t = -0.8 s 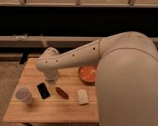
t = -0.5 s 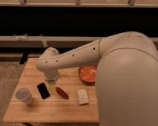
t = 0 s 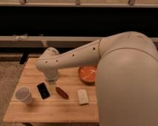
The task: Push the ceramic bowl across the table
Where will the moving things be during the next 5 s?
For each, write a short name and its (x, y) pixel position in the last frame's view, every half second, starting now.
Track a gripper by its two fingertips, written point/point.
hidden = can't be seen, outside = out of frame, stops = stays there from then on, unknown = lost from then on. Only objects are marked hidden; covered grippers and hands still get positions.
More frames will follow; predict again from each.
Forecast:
orange ceramic bowl: (90, 73) (90, 73) (90, 73) (90, 73) (90, 73) (90, 73) (90, 73) (89, 75) (87, 78) (86, 82) (81, 84)
white rectangular sponge: (83, 97) (83, 97) (83, 97) (83, 97) (83, 97) (83, 97) (83, 97) (83, 97) (83, 98) (82, 100) (80, 103)
robot's right gripper: (53, 77)/(54, 95) (53, 77)/(54, 95) (53, 77)/(54, 95) (57, 76)/(58, 93) (71, 70)/(72, 84) (86, 66)/(86, 79) (92, 67)/(91, 79) (89, 70)/(88, 83) (86, 73)/(85, 87) (83, 78)/(82, 91) (78, 80)/(77, 93)

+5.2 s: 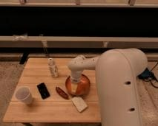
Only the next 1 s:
orange ceramic bowl: (78, 85) (76, 85) (70, 86)
dark red pepper: (62, 93) (62, 93) (59, 95)
robot's right gripper: (74, 81)/(74, 94) (73, 81)/(72, 95) (62, 80)/(63, 94)

